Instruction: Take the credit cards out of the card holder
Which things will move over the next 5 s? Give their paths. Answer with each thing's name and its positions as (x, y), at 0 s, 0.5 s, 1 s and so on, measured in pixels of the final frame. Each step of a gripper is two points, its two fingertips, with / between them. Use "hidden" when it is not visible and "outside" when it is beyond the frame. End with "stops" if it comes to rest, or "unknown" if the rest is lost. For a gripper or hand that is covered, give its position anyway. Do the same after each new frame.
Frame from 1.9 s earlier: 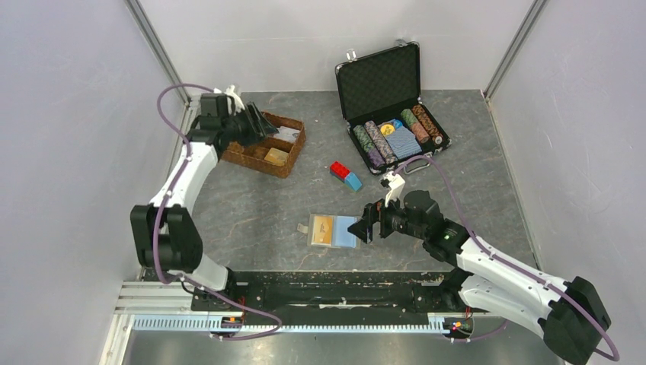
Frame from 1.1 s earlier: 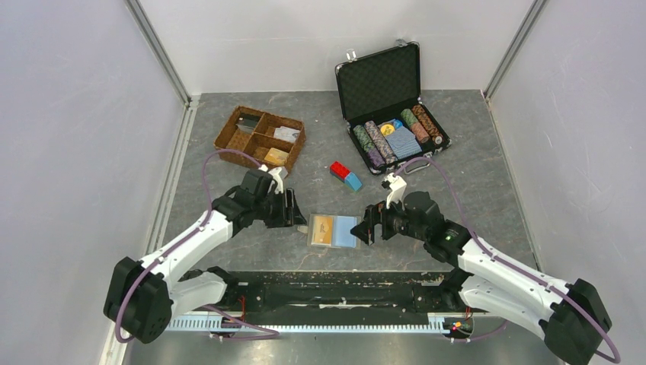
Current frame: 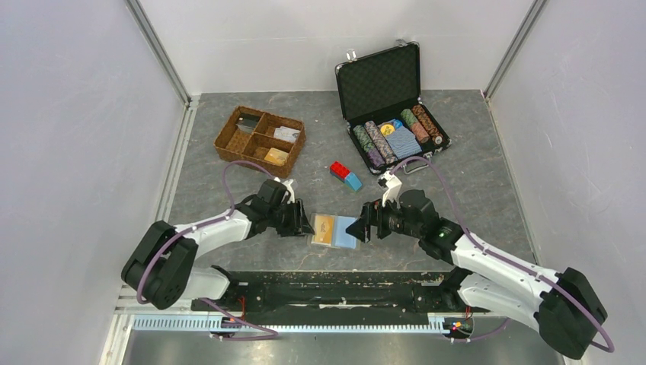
open card holder: (335, 232) (341, 233) (345, 233) (344, 233) (344, 233) (345, 233) stops
orange credit card: (323, 230) (330, 232) (334, 233) (333, 233) (333, 233) (334, 234) (335, 234) stops
robot's left gripper: (305, 233)/(313, 232) (312, 234)/(312, 234) (315, 240)/(315, 240) (315, 242)/(315, 242) (309, 240)/(313, 239) (320, 226)/(320, 226) (323, 233)/(323, 233) (326, 233)/(326, 233) stops
robot's right gripper: (347, 230)/(364, 221) (335, 228)/(344, 224) (339, 232)/(343, 231) (340, 235)/(344, 235) (339, 236)/(343, 235) (340, 236)/(344, 235) (341, 236)/(344, 235) (342, 236)/(346, 235) stops

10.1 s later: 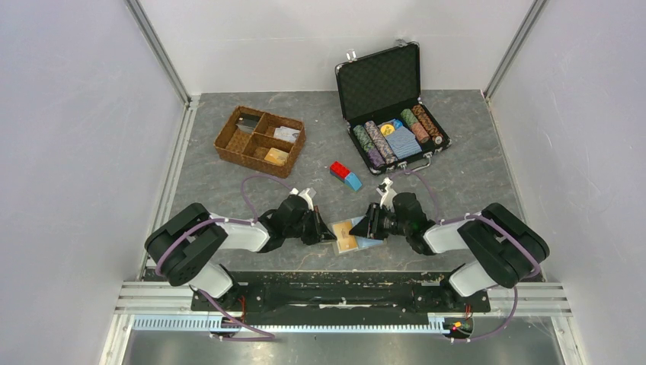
orange credit card: (345, 236) (345, 237) (344, 236) (346, 237) (349, 236) (355, 235) (361, 234) (363, 232) (362, 235) (362, 236) (362, 244)
robot's left gripper: (336, 238)/(336, 238) (335, 238)/(335, 238) (336, 239)/(336, 239) (336, 239)/(336, 239) (337, 239)/(337, 239) (337, 239)/(337, 239) (335, 240)/(335, 240) (334, 224)/(343, 224) (347, 222)/(357, 226) (354, 228)/(357, 229) (355, 232)/(355, 232)
robot's right gripper: (350, 232)/(354, 232) (350, 232)/(352, 232) (348, 229)/(349, 229) (350, 230)/(350, 230) (356, 232)/(356, 232) (364, 229)/(364, 229) stops

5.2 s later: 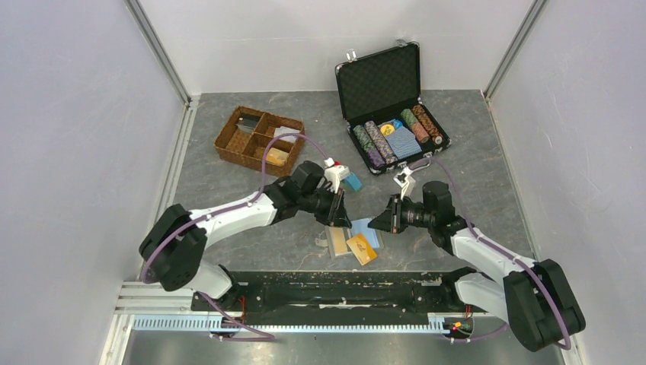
orange credit card: (361, 249) (361, 249) (360, 250) (359, 251) (358, 251) (358, 251) (356, 251) (354, 250) (351, 246) (346, 250) (349, 263)
robot's left gripper: (349, 224)/(351, 225) (328, 244)/(334, 245) (337, 260)/(345, 261) (343, 264)/(352, 265) (350, 263)/(359, 262) (353, 263)/(360, 262) (354, 263)/(359, 262) (350, 263)/(350, 263) (346, 253)/(346, 253) (338, 261)/(338, 261) (340, 273)/(340, 273)
robot's right gripper: (368, 224)/(369, 224) (368, 240)/(376, 238) (369, 249)/(376, 247) (371, 252)/(378, 250) (373, 253)/(378, 252) (369, 261)/(374, 260) (366, 264)/(367, 264) (362, 264)/(362, 264) (355, 253)/(361, 247) (354, 243)/(355, 229) (352, 250)/(351, 239)

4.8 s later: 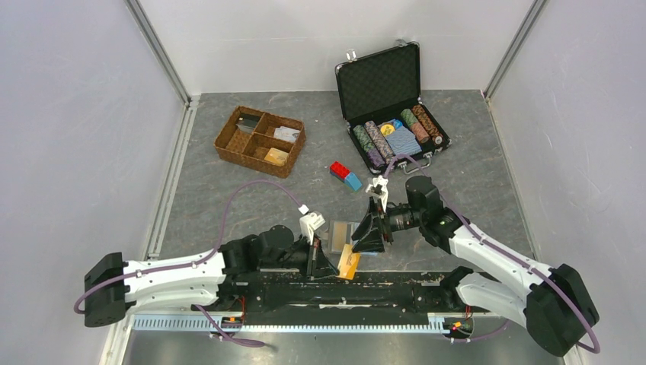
orange credit card: (348, 262) (350, 265) (346, 249) (348, 224) (347, 207) (339, 195) (319, 180) (274, 159) (264, 148) (267, 148) (271, 148)
robot's left gripper: (339, 271)/(339, 271) (340, 274)/(340, 274) (326, 239)/(333, 242) (323, 219)/(333, 223) (338, 215)/(341, 216) (340, 214)/(340, 214) (302, 172)/(302, 172) (264, 156)/(264, 156) (258, 144)/(258, 144) (262, 144)/(262, 144) (266, 145)/(266, 145)
robot's right gripper: (352, 249)/(352, 238) (350, 252)/(349, 247) (349, 236)/(349, 236) (354, 207)/(354, 207) (364, 202)/(364, 202) (366, 204)/(366, 204) (363, 216)/(368, 212) (360, 226)/(369, 220) stops

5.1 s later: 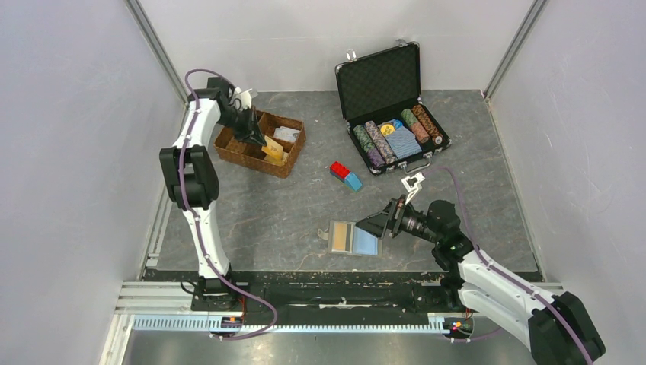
robot's left gripper: (267, 145)/(267, 145) (270, 147)/(270, 147) (272, 150)/(272, 150) (271, 150)/(273, 150) (267, 151)/(274, 149) (265, 146)/(273, 144) (278, 148)/(289, 146) (318, 219)/(329, 222) (322, 234)/(330, 236) (326, 243)/(331, 244) (302, 221)/(314, 222)
robot's right gripper: (356, 223)/(367, 218) (355, 221)/(366, 216) (355, 221)/(366, 216) (355, 221)/(366, 216) (355, 221)/(366, 216) (356, 220)/(370, 214) (361, 221)/(378, 215) (364, 237)/(381, 232) (370, 241)/(383, 239) (373, 226)/(382, 224) (367, 222)/(377, 221)

